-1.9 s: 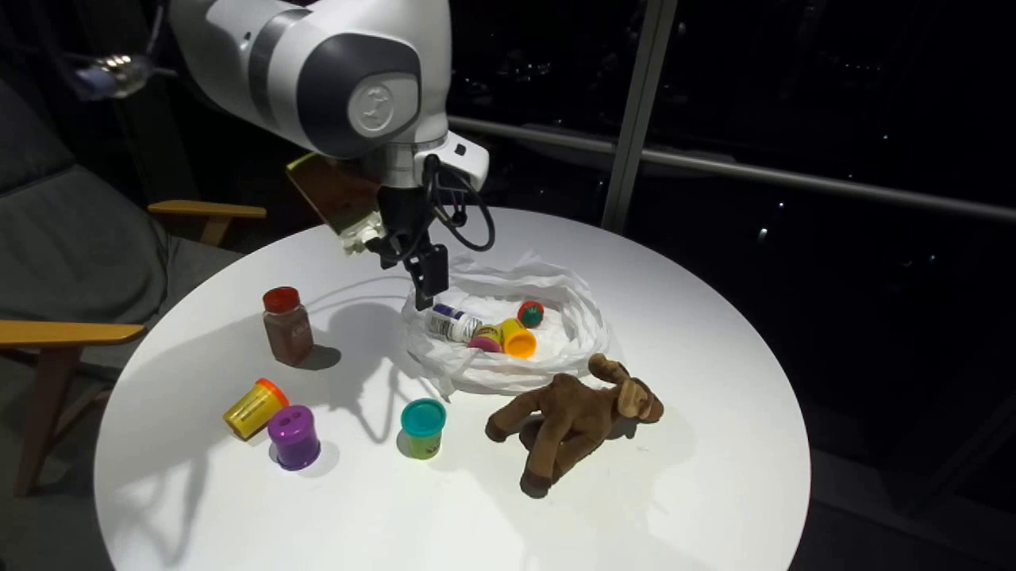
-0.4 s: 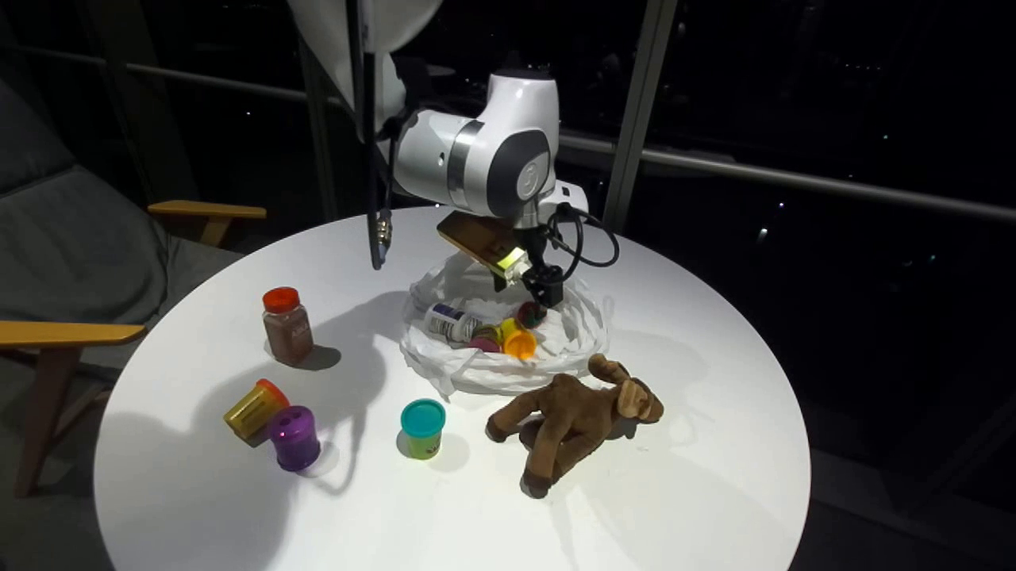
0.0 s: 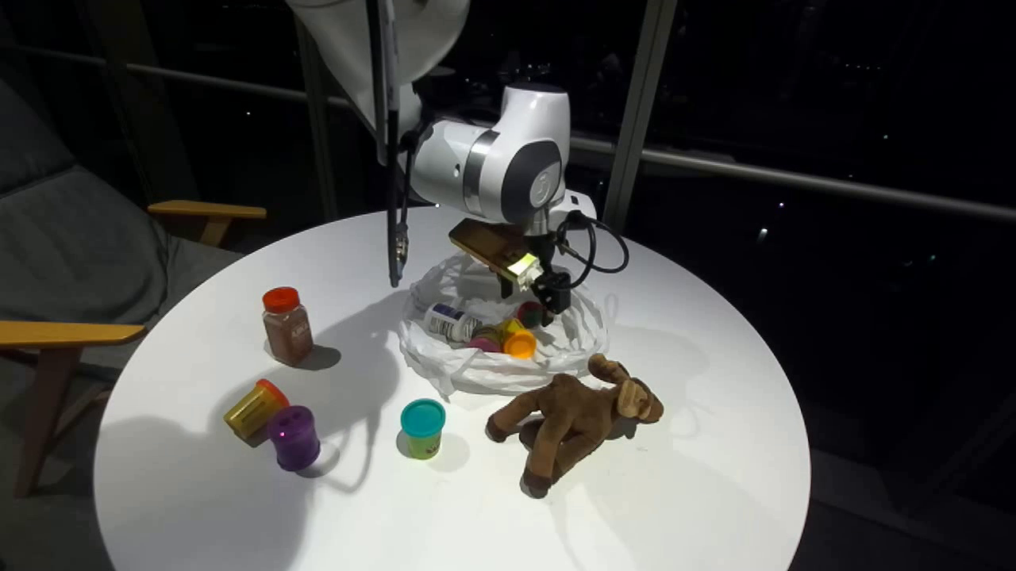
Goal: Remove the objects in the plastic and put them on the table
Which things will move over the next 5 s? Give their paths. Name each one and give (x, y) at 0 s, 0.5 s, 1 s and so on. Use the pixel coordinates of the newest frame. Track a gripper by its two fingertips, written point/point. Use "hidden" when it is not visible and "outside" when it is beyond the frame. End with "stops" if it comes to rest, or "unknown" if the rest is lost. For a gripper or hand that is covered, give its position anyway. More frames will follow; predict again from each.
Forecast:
red toy strawberry: (530, 314) (530, 314) (529, 314) (533, 301) (501, 272) (448, 289) (346, 335) (296, 358) (311, 350) (322, 363) (345, 369)
gripper: (547, 324)/(509, 299) (541, 331)/(507, 309) (538, 325)/(518, 313) (544, 311)/(524, 299) (510, 283)/(490, 270) (459, 303)/(438, 288) (347, 358)/(326, 338) (305, 369)/(283, 349) (332, 360)/(309, 342) (333, 377)/(309, 361) (361, 344)/(318, 313)

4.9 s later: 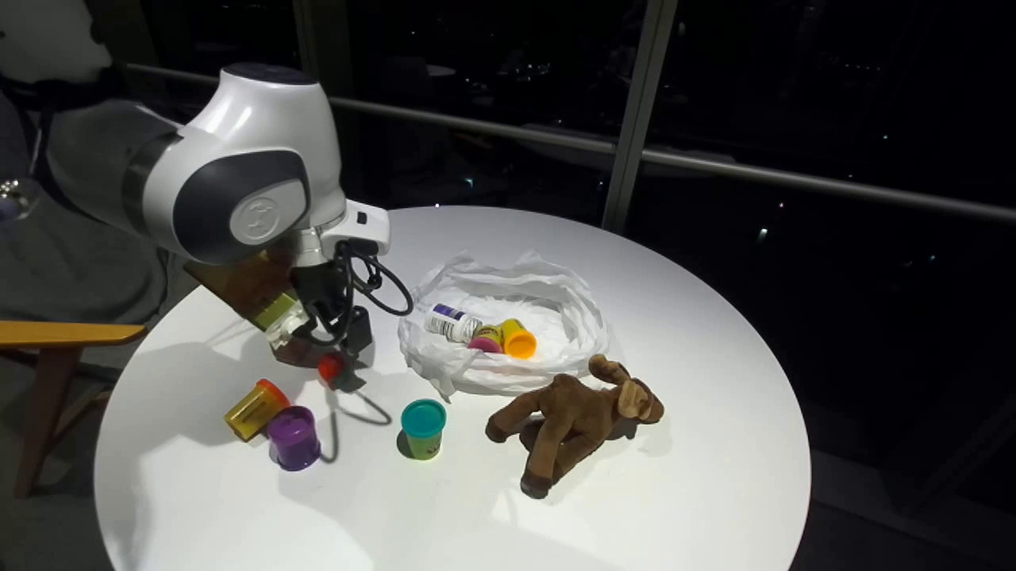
red toy strawberry: (332, 370) (379, 368) (385, 372) (387, 377) (387, 385) (384, 387) stops
white pill bottle: (452, 324) (452, 324) (452, 324) (452, 324) (452, 324) (454, 322) (458, 319) (461, 289) (405, 249) (344, 258) (325, 271)
gripper: (349, 359)/(310, 332) (403, 313)/(364, 278) (448, 306)/(406, 276) (439, 327)/(413, 290) (451, 317)/(445, 276) (453, 329)/(457, 288) (460, 334)/(465, 309) (474, 312)/(477, 290) (423, 248)/(417, 230) (351, 266)/(338, 254) (341, 257)/(326, 248)

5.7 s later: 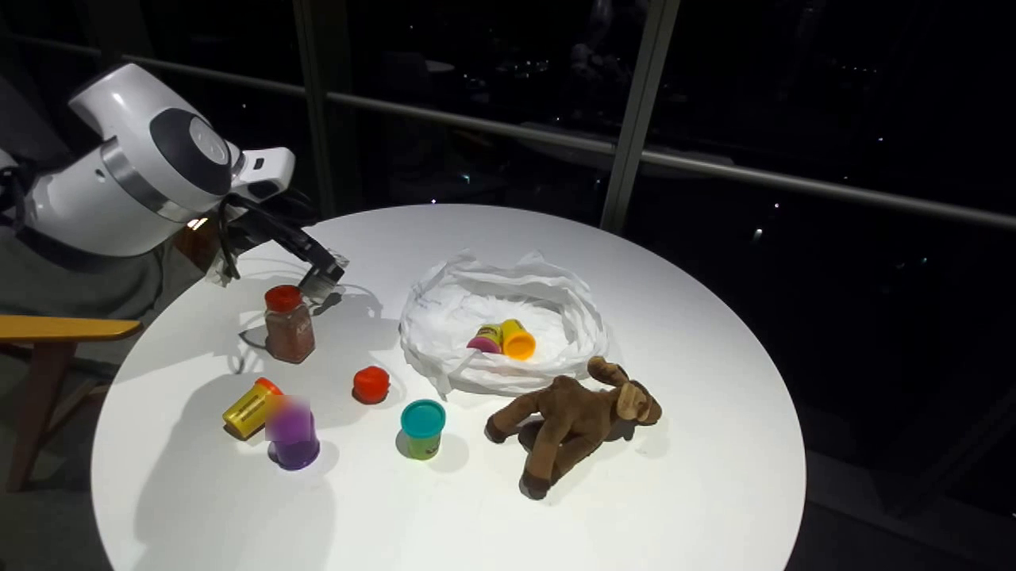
white pill bottle: (321, 281) (328, 293) (334, 299) stops
Play-Doh tub with pink lid: (487, 339) (487, 339) (487, 339) (487, 339) (487, 339) (487, 339) (487, 339) (489, 340) (493, 340) (491, 319) (469, 326)
gripper: (337, 274)/(322, 266) (346, 289)/(329, 279) (364, 276)/(337, 262) (400, 247)/(363, 236) (441, 296)/(390, 282) (484, 330)/(424, 317) (492, 335)/(437, 322) (513, 352)/(462, 339) (509, 353)/(481, 345) (511, 334)/(484, 326) (497, 303)/(466, 293)

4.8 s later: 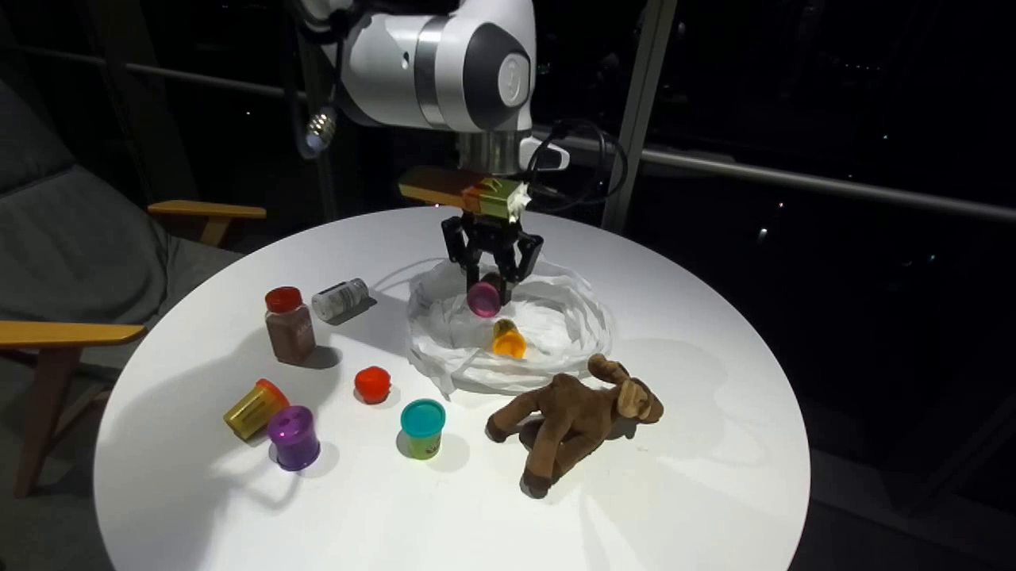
Play-Doh tub with pink lid: (487, 295) (440, 372) (393, 450) (367, 504) (383, 511) (390, 515) (389, 527) stops
tub with teal lid: (422, 428) hidden hidden hidden hidden (423, 428) (428, 423) (435, 411) stops
gripper: (505, 303)/(476, 294) (460, 359)/(425, 343) (395, 515)/(358, 479) (389, 527)/(359, 496) (404, 536)/(374, 507) (422, 525)/(388, 492) (461, 490)/(409, 446) (480, 407)/(426, 372) (484, 324)/(432, 301) (517, 327)/(463, 317) (543, 327)/(489, 322)

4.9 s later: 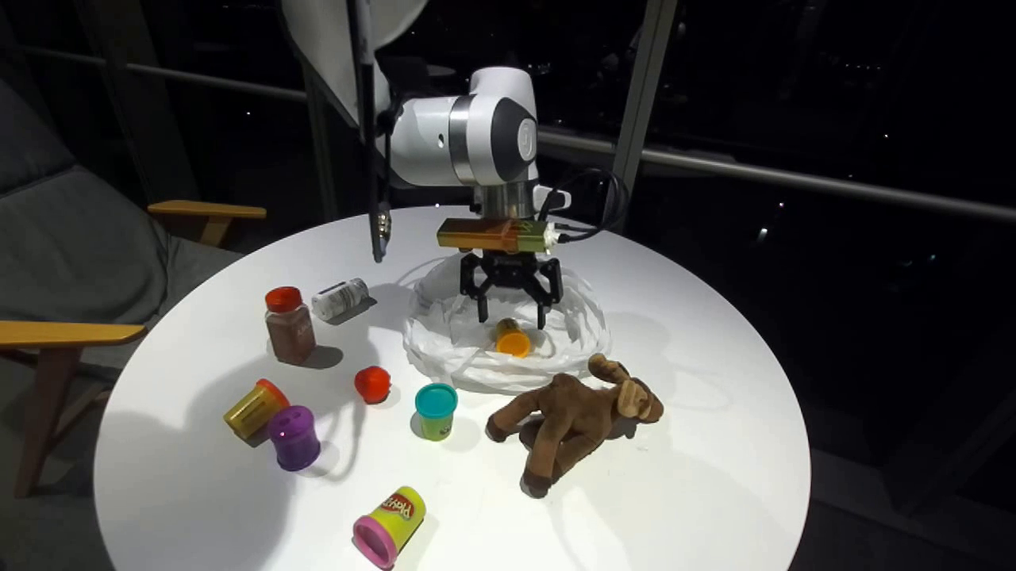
yellow tub with light orange lid: (511, 338) (511, 338) (514, 313) (517, 282) (515, 264) (507, 350) (525, 428) (510, 460) (512, 484) (530, 487) (541, 476)
gripper: (541, 327)/(487, 322) (547, 336)/(494, 332) (541, 344)/(510, 342) (541, 306)/(514, 303) (540, 272)/(509, 268) (528, 366)/(500, 351) (546, 456)/(519, 429) (525, 475)/(499, 446) (517, 505)/(494, 475) (555, 500)/(532, 471) (569, 482)/(528, 436)

